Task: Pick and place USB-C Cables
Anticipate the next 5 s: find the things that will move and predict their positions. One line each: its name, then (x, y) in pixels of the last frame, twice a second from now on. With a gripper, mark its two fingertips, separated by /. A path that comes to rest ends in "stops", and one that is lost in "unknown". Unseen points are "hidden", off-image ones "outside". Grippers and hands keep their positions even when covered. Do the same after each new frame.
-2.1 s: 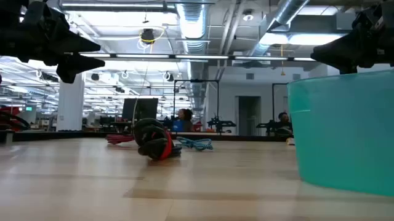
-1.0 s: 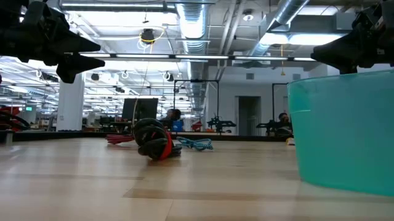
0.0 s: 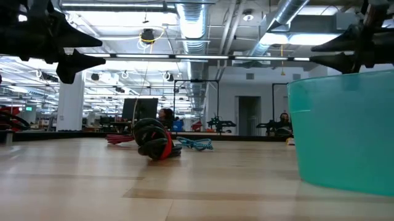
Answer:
red coiled cable: (124, 139) (124, 139) (124, 139) (124, 139) (124, 139) (124, 139) (124, 139) (124, 139) (137, 137) (136, 133) (139, 96)
robot's left gripper: (104, 61)/(102, 46) (104, 63)/(105, 49) (105, 31)/(103, 12) (120, 35)/(122, 23) (122, 61)/(123, 54) (119, 86)/(118, 83) (125, 106)/(121, 105) (129, 130)/(125, 132) (124, 147)/(119, 150) (123, 148)/(123, 148) (134, 107)/(134, 107)
robot's right gripper: (310, 47)/(308, 57) outside outside outside (256, 18)/(259, 29) (244, 34)/(246, 44) (241, 31)/(244, 41) (242, 31)/(244, 42) (242, 31)/(244, 41) (241, 30)/(245, 42) (236, 35)/(244, 47)

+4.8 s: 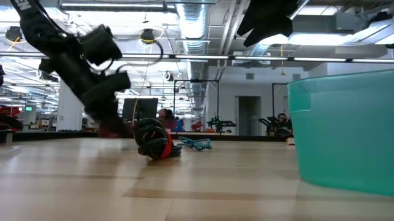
red coiled cable: (135, 128) (144, 47) (141, 8) (144, 1) (148, 1) (161, 1) (163, 2) (169, 3) (192, 6) (234, 10) (280, 15)
robot's left gripper: (128, 132)/(128, 132) (147, 52)/(147, 52) (150, 2)/(150, 2) outside outside outside outside (178, 3)/(178, 2) (179, 22)/(178, 8) (175, 28)/(170, 9) (175, 18)/outside
robot's right gripper: (238, 34)/(245, 46) (221, 17)/(229, 31) outside outside outside outside outside outside outside outside outside

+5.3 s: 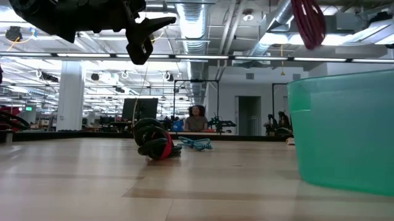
red coiled cable: (308, 17) (334, 27) (361, 37) (375, 54) (370, 78) (363, 93) (348, 137) (339, 163) stops
robot's left gripper: (175, 18)/outside (174, 21)/outside (173, 25)/(169, 5) (174, 29)/(170, 9) (174, 30)/(170, 10) (174, 30)/(170, 10) (174, 29)/(171, 9) (162, 82)/(164, 70) (144, 114)/(151, 109) (139, 133)/(148, 130) (135, 134)/(144, 132)
robot's right gripper: outside (340, 18)/(331, 19) (378, 69)/(366, 68) (392, 121)/(378, 119) (383, 136)/(368, 133) (369, 137)/(356, 134) (376, 140)/(348, 134) (349, 108)/(318, 107) outside/(287, 15) outside outside

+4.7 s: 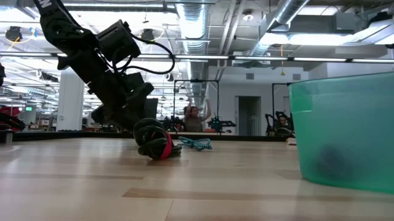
robot's left gripper: (140, 131)/(148, 129) (134, 135)/(143, 133) (132, 137)/(142, 135) (148, 125)/(158, 120) (154, 139)/(165, 137) (159, 122)/(169, 120) (153, 110)/(148, 111) (152, 120)/(142, 123) (150, 123)/(140, 125) (147, 137)/(137, 139) (149, 136)/(138, 139)

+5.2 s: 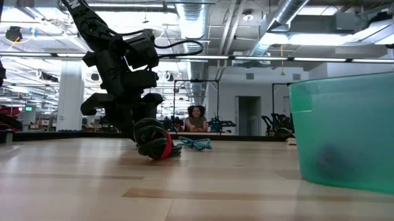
thin black cable: (147, 144) (144, 143) (140, 136) (152, 86) (147, 20) (139, 4) hidden hidden hidden (172, 1) hidden
robot's left gripper: (148, 137)/(137, 140) (142, 143)/(140, 144) (139, 139)/(139, 139) (152, 88)/(152, 88) (149, 19)/(149, 19) outside outside outside outside outside outside

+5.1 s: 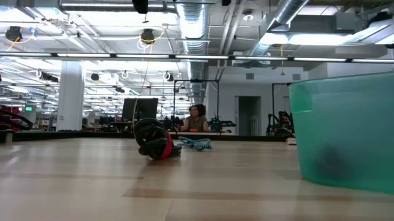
thin black cable: hidden hidden hidden (192, 14) (214, 39) (286, 39) (323, 31) hidden hidden hidden hidden
robot's left gripper: outside outside outside (188, 1)/outside (174, 34)/(180, 20) (161, 25)/(162, 7) (138, 10)/outside (131, 12)/outside (131, 16)/(131, 1) stops
robot's right gripper: outside outside outside outside (203, 22)/(203, 23) (261, 21)/(260, 22) outside (324, 35)/(318, 37) (373, 110)/(360, 110) (382, 111)/(368, 111) outside/(365, 112)

